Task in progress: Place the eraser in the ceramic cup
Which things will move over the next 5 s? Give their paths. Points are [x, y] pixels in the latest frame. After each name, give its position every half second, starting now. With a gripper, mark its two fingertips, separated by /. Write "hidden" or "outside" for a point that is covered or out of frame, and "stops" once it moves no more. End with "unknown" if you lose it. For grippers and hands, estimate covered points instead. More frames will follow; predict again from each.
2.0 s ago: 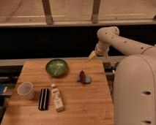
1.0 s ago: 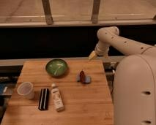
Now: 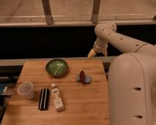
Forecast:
robot's right gripper: [89, 60]/[103, 57] [78, 64]/[90, 57] [72, 68]/[84, 60] [69, 69]/[81, 61] [69, 69]/[81, 61] [65, 75]/[77, 65] [59, 79]/[72, 70] [52, 83]/[65, 73] [50, 87]/[63, 77] [49, 88]/[62, 77] [46, 92]/[59, 80]

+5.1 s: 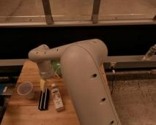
robot's right gripper: [45, 93]/[58, 81] [40, 97]/[52, 85] [36, 101]/[48, 89] [36, 103]/[47, 91] [39, 101]/[51, 90] [41, 99]/[53, 89] [41, 97]/[55, 87] [40, 98]/[54, 89] [38, 99]/[53, 90] stops

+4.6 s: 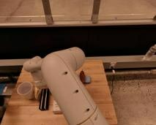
robot's right gripper: [38, 100]/[53, 90] [39, 100]/[53, 90] [41, 99]/[51, 92] [46, 96]/[47, 94] [46, 95]/[47, 95] [46, 95]/[46, 95] [46, 95]/[46, 95] [46, 95]/[46, 95] [46, 95]/[46, 95] [45, 95]/[46, 94] [45, 94]/[46, 94]

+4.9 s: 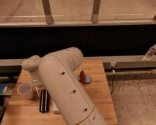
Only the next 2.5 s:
black striped eraser: [45, 101] [43, 95] [42, 87] [42, 82] [40, 79] [39, 77]
robot's right gripper: [45, 95]/[46, 94] [44, 89]/[45, 88] [43, 79]/[44, 79] [42, 75]/[43, 74] [39, 72]/[40, 71] [37, 70]/[38, 70]

